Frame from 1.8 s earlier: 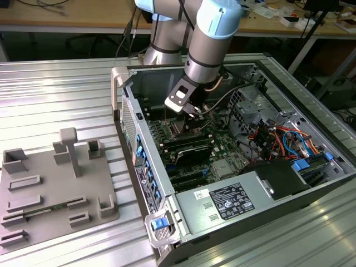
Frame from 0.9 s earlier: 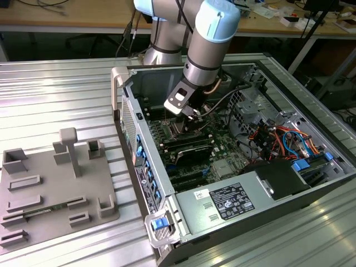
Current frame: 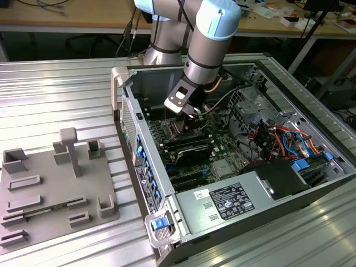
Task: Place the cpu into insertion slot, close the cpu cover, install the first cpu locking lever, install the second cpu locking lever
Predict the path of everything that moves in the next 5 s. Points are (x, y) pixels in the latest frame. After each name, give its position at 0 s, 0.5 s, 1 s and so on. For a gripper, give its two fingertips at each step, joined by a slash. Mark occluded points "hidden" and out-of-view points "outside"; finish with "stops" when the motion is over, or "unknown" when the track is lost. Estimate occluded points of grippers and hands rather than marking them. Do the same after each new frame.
gripper: (187, 129)/(181, 118) (188, 127)/(182, 117) (188, 124)/(184, 117) (186, 121)/(186, 121) (186, 121)/(186, 121) (186, 121)/(186, 121) (186, 121)/(186, 121) (190, 120)/(190, 120) (195, 119)/(195, 119) (196, 114)/(196, 114) (198, 111)/(198, 111)

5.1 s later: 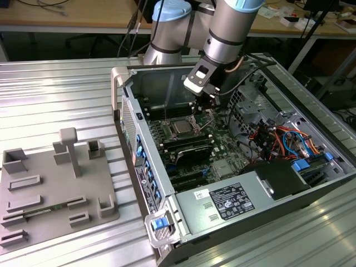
gripper: (199, 111)/(199, 110) (203, 110)/(203, 110) (207, 109)/(207, 108) (210, 107)/(210, 107) (214, 106)/(214, 106) (219, 104)/(219, 104) (218, 107)/(218, 107) (214, 110)/(214, 110) stops

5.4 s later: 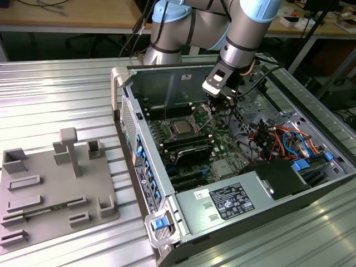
gripper: (213, 110)/(213, 110) (212, 110)/(212, 110) (212, 110)/(212, 110) (211, 111)/(211, 110) (210, 111)/(210, 111) (210, 111)/(210, 111) (209, 111)/(209, 111) (208, 112)/(208, 111) (205, 112)/(205, 112) (204, 112)/(204, 112) (203, 113)/(203, 113)

